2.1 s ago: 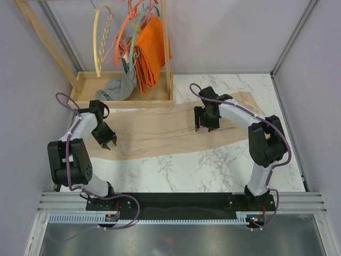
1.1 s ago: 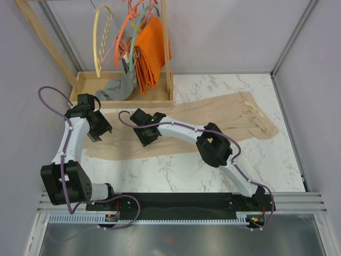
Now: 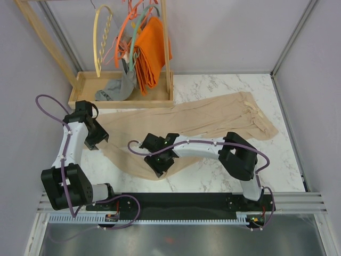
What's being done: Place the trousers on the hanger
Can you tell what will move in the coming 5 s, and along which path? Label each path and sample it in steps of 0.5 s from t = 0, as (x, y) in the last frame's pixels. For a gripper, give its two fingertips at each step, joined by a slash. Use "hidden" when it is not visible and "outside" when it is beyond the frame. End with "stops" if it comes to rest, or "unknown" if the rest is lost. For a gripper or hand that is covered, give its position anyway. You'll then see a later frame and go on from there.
beige trousers: (180, 132) (181, 131) (181, 131) (182, 128) (184, 125) (184, 127) (184, 127) (184, 127) (183, 128) stops
robot's left gripper: (98, 148)/(106, 141) (110, 158)/(118, 151) (115, 161)/(115, 161) (107, 123)/(107, 123) (108, 155)/(111, 151) (91, 155)/(100, 143) (94, 155)/(103, 144) (94, 155)/(103, 144) (91, 153)/(100, 143) (114, 150)/(123, 143) (140, 153)/(148, 150)
robot's right gripper: (159, 175)/(164, 170) (199, 128)/(207, 128) (216, 132)/(222, 133) (217, 135)/(223, 136) (202, 128)/(209, 128) (153, 131)/(161, 129) (142, 135)/(149, 135) (141, 132)/(141, 133) (149, 156)/(149, 156) (171, 147)/(177, 146) (187, 133)/(193, 133)

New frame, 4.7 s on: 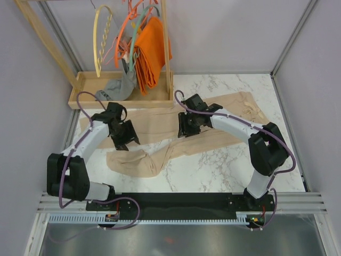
robot's left gripper: (129, 149)/(139, 143) (141, 154)/(148, 152) (139, 154)/(139, 154) (105, 147)/(105, 147) (80, 152)/(80, 152) (69, 150)/(69, 150) (75, 155)/(75, 155) (82, 157)/(82, 157) (78, 155)/(78, 155) (80, 144)/(80, 144) (87, 135)/(87, 134)
robot's right gripper: (179, 136)/(185, 136) (190, 135)/(196, 135) (192, 134)/(199, 134) (208, 133)/(214, 133) (220, 134)/(226, 134) (211, 136)/(217, 137) (222, 125)/(229, 126) (254, 122)/(261, 125) (261, 124)/(267, 127) stops

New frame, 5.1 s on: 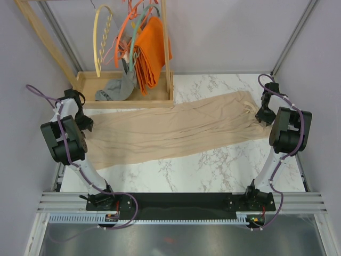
robot's left gripper: (85, 137)/(90, 132) (83, 156)/(89, 145) (81, 173)/(83, 166) (80, 171)/(83, 163) (82, 172)/(84, 166) (82, 174)/(84, 169) (83, 170)/(83, 170) (81, 172)/(81, 172) (75, 169)/(75, 169) (69, 164)/(69, 164) (62, 164)/(62, 164)
robot's right gripper: (261, 122)/(267, 125) (260, 121)/(266, 124) (258, 118)/(263, 122) (257, 116)/(262, 120) (259, 117)/(264, 120) (260, 117)/(265, 121) (265, 123)/(270, 127) (276, 127)/(285, 134) (272, 134)/(278, 138) (274, 134)/(274, 134) (294, 127)/(294, 127)

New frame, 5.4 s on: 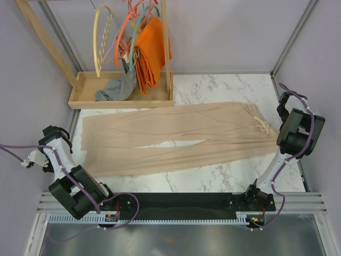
beige trousers: (178, 138) (180, 140) (180, 142) (181, 143) (181, 143) (181, 143) (183, 142) (184, 141) stops
robot's left gripper: (66, 178)/(66, 178) (69, 182)/(69, 182) (71, 186)/(73, 175) (78, 154)/(80, 139) (94, 126)/(96, 124) (105, 120)/(106, 116) (107, 115)/(109, 111) (108, 122)/(111, 117) (100, 128)/(104, 122) (92, 164)/(93, 159) (93, 179)/(93, 175)
robot's right gripper: (294, 144)/(294, 144) (294, 151)/(294, 151) (290, 148)/(302, 150) (255, 108)/(265, 111) (236, 109)/(239, 111) (240, 108)/(244, 109) (248, 104)/(252, 106) (243, 105)/(252, 110) (246, 99)/(257, 104) (236, 102)/(247, 108) (232, 104)/(241, 110)

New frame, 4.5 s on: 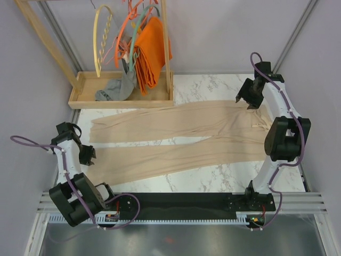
robot's left gripper: (92, 163)/(94, 158) (93, 178)/(93, 175) (82, 183)/(82, 179) (86, 186)/(86, 184) (87, 185)/(87, 185) (84, 173)/(84, 173) (84, 169)/(84, 169) (84, 168)/(84, 168) (84, 168)/(84, 168) (76, 159)/(76, 159) (72, 148)/(72, 148)
robot's right gripper: (237, 102)/(247, 108) (232, 104)/(241, 110) (230, 99)/(239, 105) (229, 101)/(238, 107) (231, 101)/(240, 107) (269, 117)/(279, 124) (285, 142)/(298, 150) (285, 144)/(294, 151) (285, 153)/(289, 157) (293, 158)/(293, 158) (295, 127)/(295, 127)

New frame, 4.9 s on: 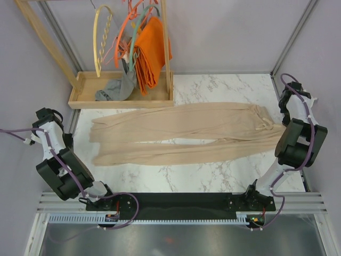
robot's left gripper: (72, 151)/(72, 151) (81, 145)/(81, 145) (103, 154)/(106, 147) (108, 153)/(110, 149) (102, 149)/(105, 145) (101, 157)/(104, 152) (103, 163)/(106, 159) (104, 161)/(104, 161) (100, 156)/(100, 156) (100, 155)/(100, 155) (102, 151)/(104, 149)
robot's right gripper: (297, 134)/(297, 134) (287, 131)/(287, 131) (279, 140)/(279, 140) (275, 141)/(275, 141) (274, 138)/(274, 138) (272, 139)/(272, 139) (271, 138)/(271, 138) (271, 138)/(271, 138) (274, 136)/(274, 136) stops

